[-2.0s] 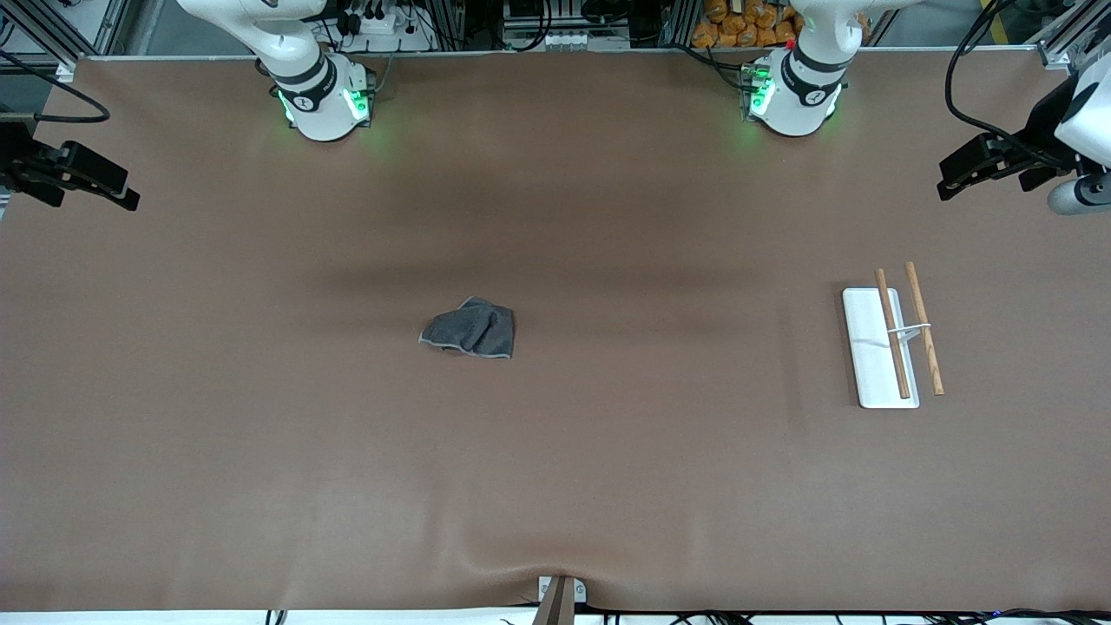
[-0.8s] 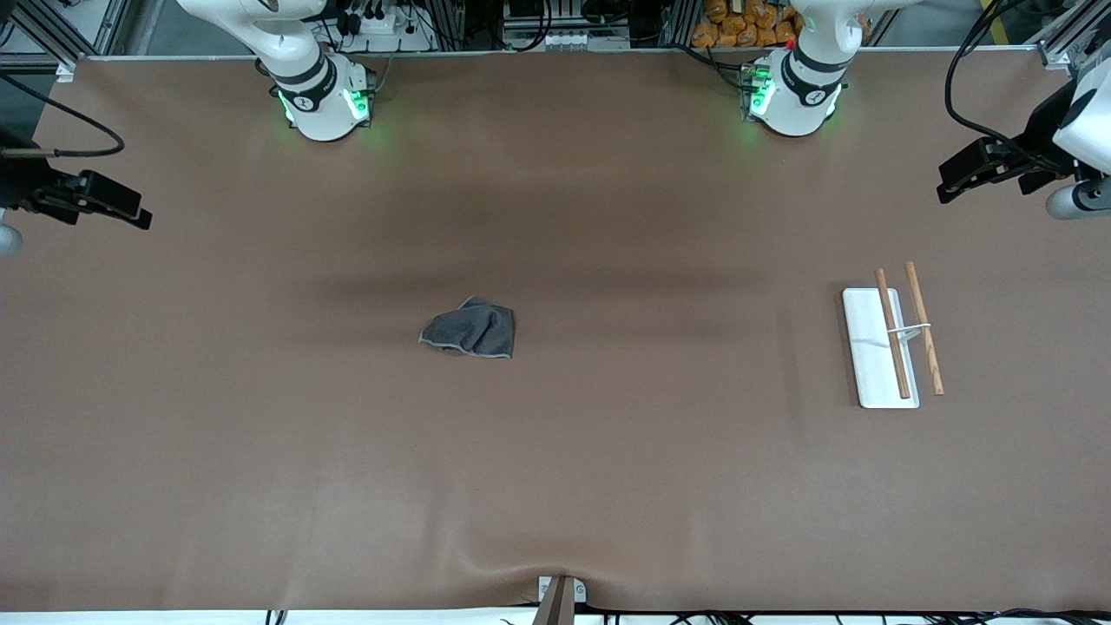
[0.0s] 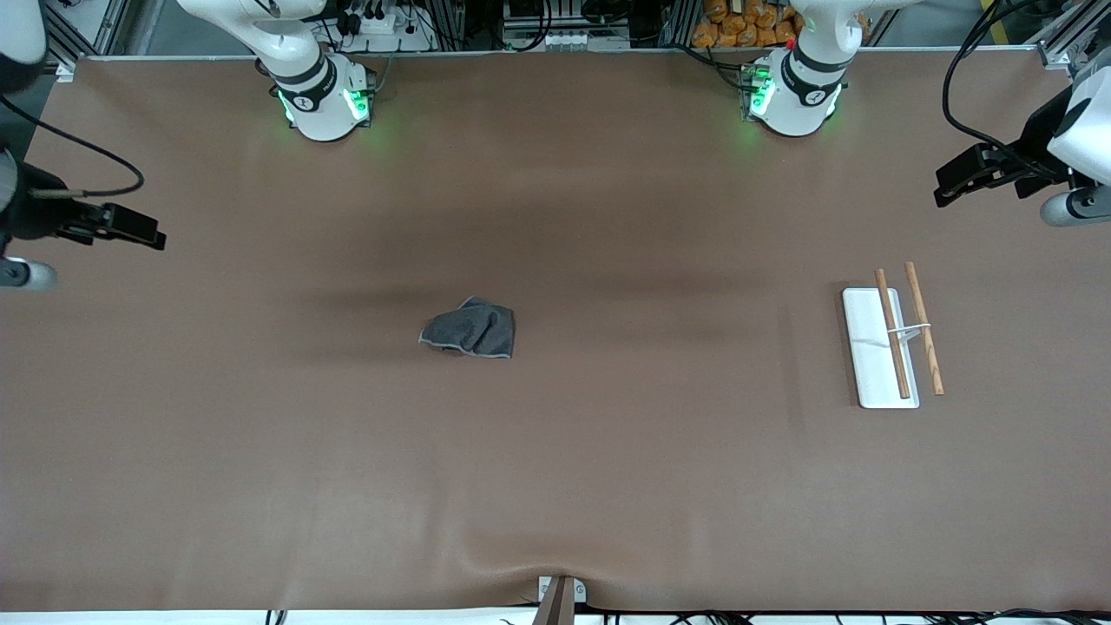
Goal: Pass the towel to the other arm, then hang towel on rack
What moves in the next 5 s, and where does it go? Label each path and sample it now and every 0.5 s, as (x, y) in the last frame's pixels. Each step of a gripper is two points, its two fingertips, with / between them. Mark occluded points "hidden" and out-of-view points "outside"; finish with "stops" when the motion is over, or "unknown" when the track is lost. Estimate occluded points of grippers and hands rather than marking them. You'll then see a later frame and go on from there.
dark grey towel: (470, 328) (470, 328) (470, 328) (470, 328) (470, 328) (470, 328) (470, 328) (470, 328) (467, 329) (464, 330) (510, 334)
robot's left gripper: (941, 201)/(1014, 192) (940, 201)/(1014, 193) (939, 202)/(1012, 194) (936, 204)/(1009, 196) (926, 217)/(997, 209) (920, 224)/(989, 216) (914, 227)/(983, 219) (912, 228)/(980, 220) (911, 229)/(979, 221) (910, 231)/(977, 224) (868, 250)/(928, 242)
robot's right gripper: (95, 238)/(161, 243) (121, 255)/(184, 257) (183, 270)/(241, 275) (288, 300)/(337, 320) (369, 312)/(413, 338) (410, 325)/(452, 349) (430, 332)/(466, 352) (446, 338)/(471, 352) (456, 344)/(458, 345) (438, 333)/(440, 334) (461, 319)/(462, 320)

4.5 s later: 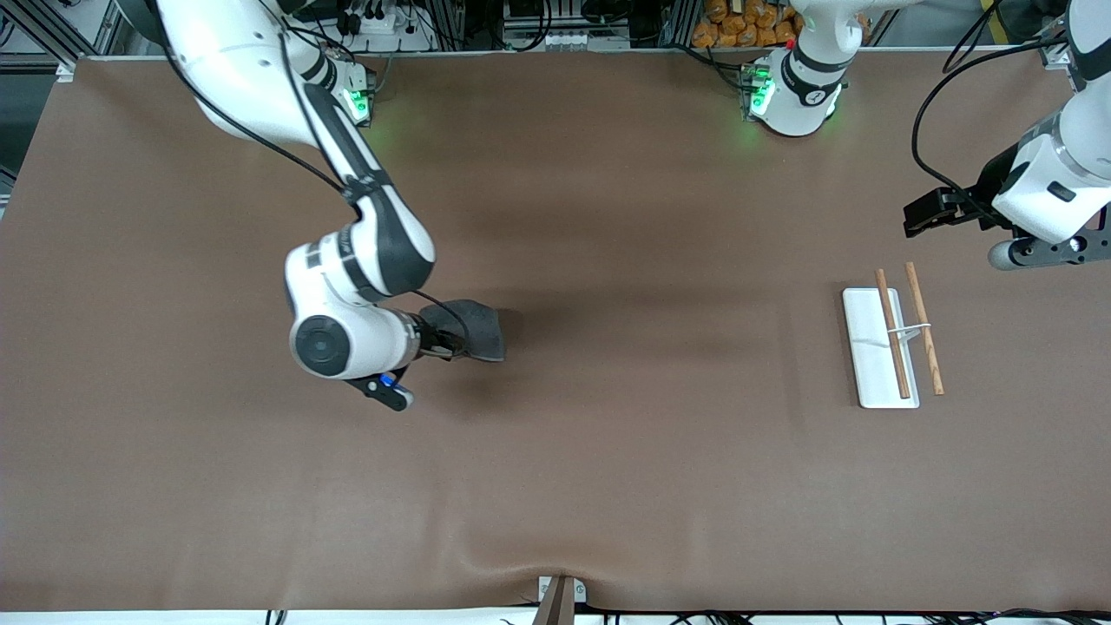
dark grey towel: (464, 330) (511, 334) (559, 338) (605, 335) (651, 331) (660, 332) (659, 335) (658, 338) (713, 335) (775, 331) (852, 326)
robot's left gripper: (909, 231)/(977, 224) (866, 251)/(927, 243) (802, 281)/(850, 260) (756, 319)/(787, 282) (699, 335)/(715, 285) (673, 338)/(684, 285) (670, 339)/(680, 287) (667, 322)/(670, 308) (676, 319)/(677, 315) (794, 315)/(796, 312) (887, 313)/(889, 311)
robot's right gripper: (438, 332)/(440, 333) (463, 318)/(464, 319) (536, 319)/(537, 321) (601, 318)/(601, 320) (642, 311)/(642, 314) (658, 302)/(658, 305) (657, 303)/(657, 306) (657, 305)/(657, 307) (655, 305)/(656, 310) (611, 291)/(616, 335) (513, 284)/(538, 334)

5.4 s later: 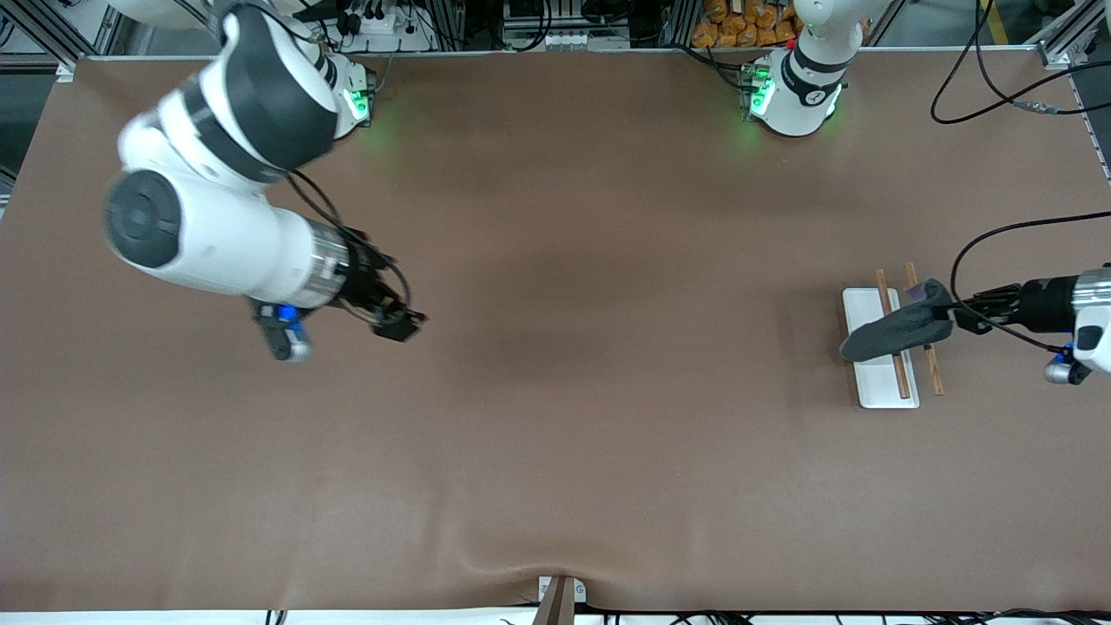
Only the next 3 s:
robot's left gripper: (935, 313)/(937, 311) (960, 316)/(969, 311) (958, 323)/(980, 313) (964, 318)/(992, 309) (937, 302)/(983, 290) (909, 278)/(970, 268) (920, 250)/(990, 242)
robot's right gripper: (394, 267)/(424, 319) (273, 254)/(325, 290) (184, 246)/(250, 266) (125, 235)/(196, 243) (105, 224)/(177, 224) (88, 229)/(161, 229) (85, 225)/(158, 226)

